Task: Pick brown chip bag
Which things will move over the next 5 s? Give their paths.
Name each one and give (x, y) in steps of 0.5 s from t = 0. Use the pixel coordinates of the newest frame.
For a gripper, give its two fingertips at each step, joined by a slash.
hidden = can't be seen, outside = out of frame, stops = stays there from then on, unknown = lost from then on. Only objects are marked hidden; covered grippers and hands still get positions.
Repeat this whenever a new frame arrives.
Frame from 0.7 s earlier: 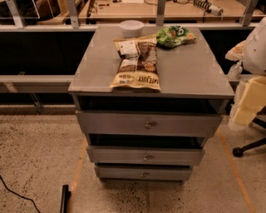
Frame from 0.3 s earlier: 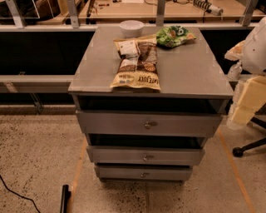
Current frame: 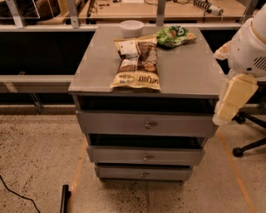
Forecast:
brown chip bag: (137, 63) (137, 63) (137, 63) (137, 63) (137, 63) (137, 63) (136, 62) (136, 62) (138, 59) (140, 58) (139, 51)
robot gripper: (219, 123)/(216, 119) (181, 105)/(178, 102) (168, 97)/(165, 94) (166, 94)/(163, 91) (160, 86)/(157, 83) (152, 79)/(150, 76) (146, 78)/(144, 74) (141, 79)/(140, 74) (141, 76)/(140, 73) (143, 74)/(141, 71) (141, 64)/(139, 61)

